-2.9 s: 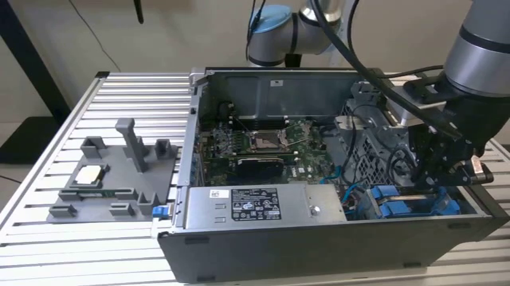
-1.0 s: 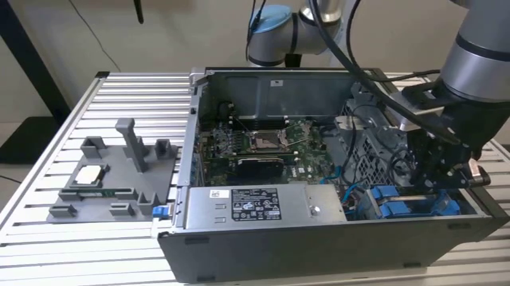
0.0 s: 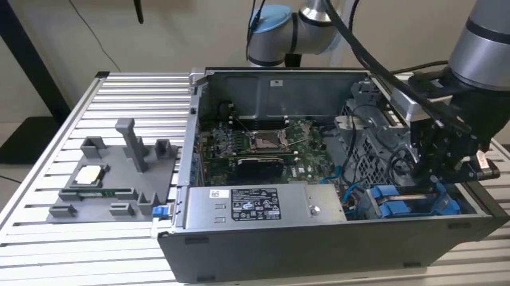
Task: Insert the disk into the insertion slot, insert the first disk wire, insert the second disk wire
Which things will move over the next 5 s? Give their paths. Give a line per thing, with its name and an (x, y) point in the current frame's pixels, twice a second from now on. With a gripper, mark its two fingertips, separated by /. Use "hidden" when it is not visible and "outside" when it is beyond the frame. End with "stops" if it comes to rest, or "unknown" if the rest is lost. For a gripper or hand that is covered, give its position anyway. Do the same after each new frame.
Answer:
black disk cable: (398, 166) (399, 165) (400, 164) (402, 163) (402, 163) (403, 163) (404, 163) (406, 163) stops
gripper: (420, 177)/(427, 185) (424, 171)/(431, 179) (428, 165)/(435, 174) (429, 163)/(437, 171) (429, 163)/(437, 171) (429, 163)/(437, 171) (431, 163)/(439, 171) (435, 163)/(442, 171) (439, 162)/(446, 171) (443, 162)/(450, 171) (445, 162)/(453, 171)

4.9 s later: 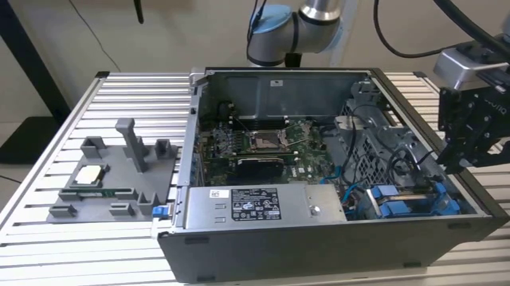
gripper: (445, 162)/(453, 171) (442, 162)/(449, 171) (441, 159)/(449, 168) (445, 156)/(452, 165) (452, 154)/(459, 163) (453, 154)/(461, 163) (452, 153)/(460, 162) (452, 154)/(460, 163) (451, 157)/(458, 166) (446, 152)/(452, 161) (447, 154)/(450, 158)

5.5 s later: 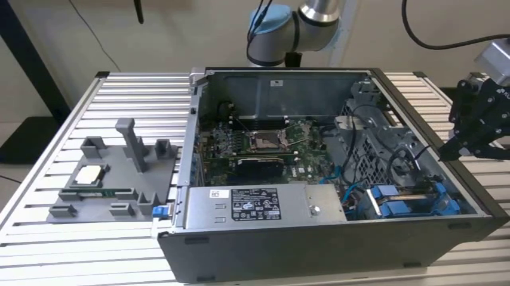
black disk cable: (408, 158) (404, 156) (401, 155) (398, 155) (395, 155) (394, 156) (395, 158) stops
gripper: (446, 153)/(448, 157) (437, 151)/(439, 154) (428, 149)/(430, 153) (420, 148)/(422, 151) (414, 146)/(416, 149) (411, 149)/(413, 153) (414, 156)/(417, 159) (416, 159)/(419, 163) stops

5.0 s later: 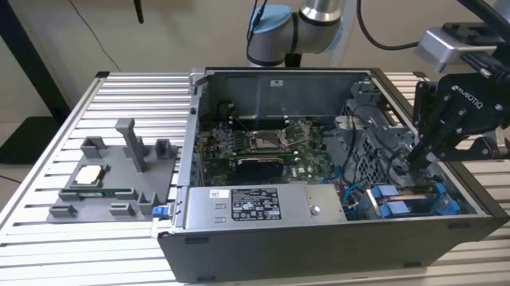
gripper: (415, 161)/(418, 165) (415, 162)/(417, 166) (414, 163)/(417, 166) (414, 164)/(417, 167) (414, 164)/(416, 168) (413, 166)/(415, 169) (412, 167)/(415, 171) (412, 169)/(414, 172) (412, 172)/(415, 175) (412, 175)/(414, 178) (412, 178)/(414, 181)

